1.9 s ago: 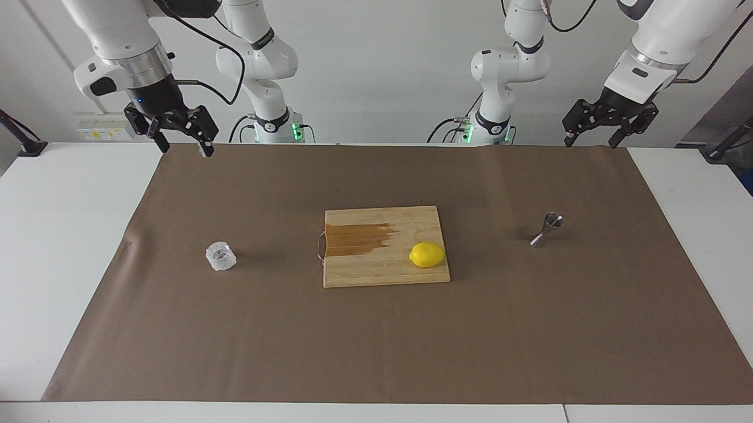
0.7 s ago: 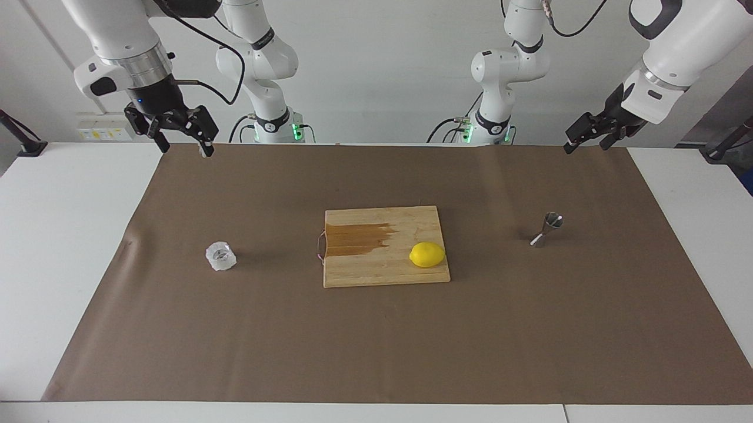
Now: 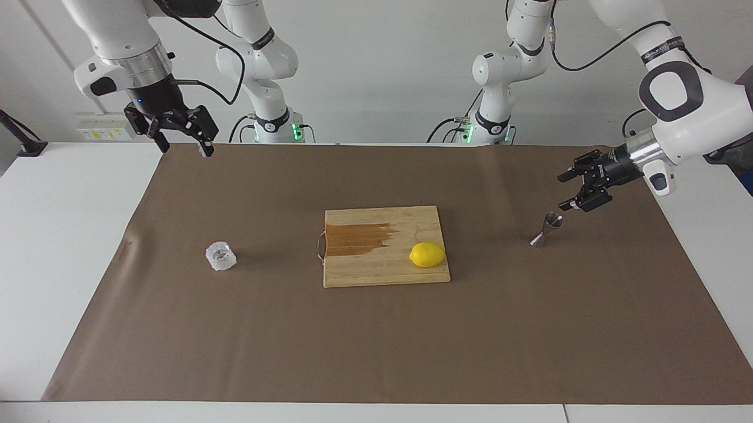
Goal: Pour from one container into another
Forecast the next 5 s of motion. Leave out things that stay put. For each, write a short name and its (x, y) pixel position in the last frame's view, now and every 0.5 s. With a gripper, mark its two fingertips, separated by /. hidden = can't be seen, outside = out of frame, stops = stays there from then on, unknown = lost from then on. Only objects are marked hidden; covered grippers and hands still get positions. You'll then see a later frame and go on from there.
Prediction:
robot's left gripper: (563, 207)/(561, 181) (573, 221)/(552, 193) (577, 221)/(551, 197) (571, 224)/(545, 202) (562, 229)/(536, 207) (565, 229)/(539, 207) (566, 229)/(541, 210) (564, 230)/(541, 212) (566, 231)/(543, 214) (565, 232)/(542, 215) (559, 231)/(544, 220)

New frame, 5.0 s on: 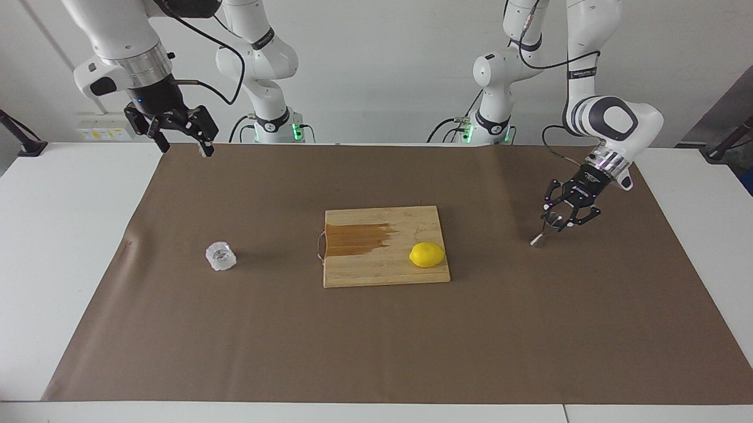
steel jigger: (547, 229) (552, 232) (529, 231) (473, 227) (409, 226) (370, 229) (350, 234) stops
robot's left gripper: (559, 231)/(544, 220) (563, 232)/(547, 221) (544, 233)/(528, 219) (488, 229)/(472, 214) (424, 224)/(409, 211) (372, 223)/(358, 210) (353, 233)/(341, 221) (349, 234)/(337, 222) (356, 236)/(335, 215) (357, 223)/(335, 201) (387, 237)/(374, 214)

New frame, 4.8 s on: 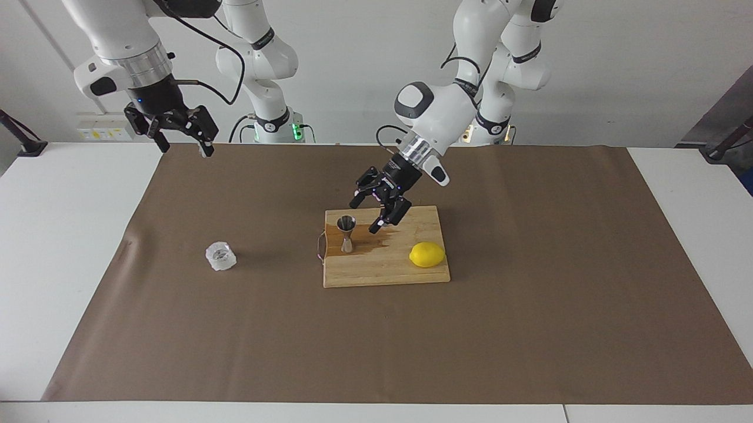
robot's left gripper: (371, 230)/(352, 207) (397, 241)/(388, 220) (426, 254)/(426, 239) (478, 273)/(485, 262) (504, 276)/(524, 267) (506, 260)/(539, 254) (525, 224)/(562, 223) (568, 186)/(605, 183) (580, 155)/(619, 152) (571, 148)/(610, 147) (569, 148)/(606, 148)
robot's right gripper: (167, 149)/(209, 153) (167, 149)/(209, 153) (167, 149)/(209, 153) (167, 149)/(209, 153) (163, 149)/(204, 153) (162, 150)/(203, 153) (160, 176)/(203, 170) (164, 209)/(202, 189) (182, 247)/(203, 218) (196, 261)/(210, 233) (215, 272)/(225, 245)

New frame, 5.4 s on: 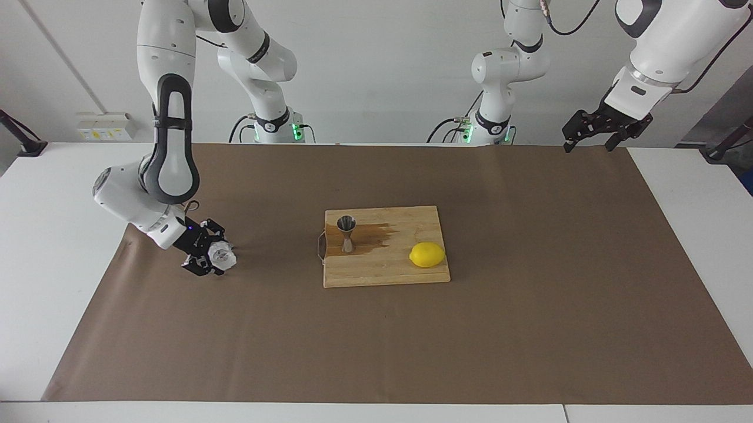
small clear glass: (221, 256) (229, 255) (275, 246) (319, 235) (323, 230) (327, 226) (325, 218) stops
robot's right gripper: (222, 273)/(231, 249) (232, 271)/(239, 256) (271, 263)/(279, 247) (314, 253)/(319, 238) (322, 245)/(324, 230) (326, 241)/(325, 226) (323, 232)/(321, 218) (321, 229)/(320, 216) (323, 229)/(321, 216) stops

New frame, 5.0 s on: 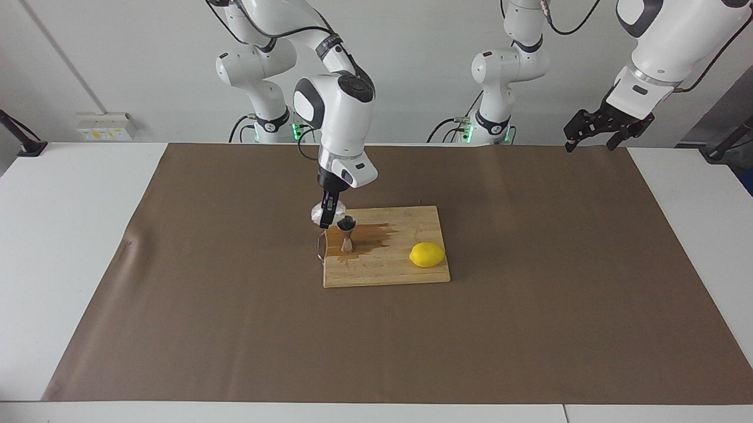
small clear glass: (328, 214) (310, 218) (283, 224) (249, 230) (237, 233) stops
robot's right gripper: (324, 227)/(326, 214) (307, 233)/(311, 219) (282, 241)/(285, 225) (247, 244)/(251, 229) (243, 248)/(246, 233) (240, 253)/(244, 234) (233, 254)/(240, 228) (219, 241)/(233, 213) (211, 231)/(239, 203) (215, 204)/(255, 185) (188, 175)/(232, 173)

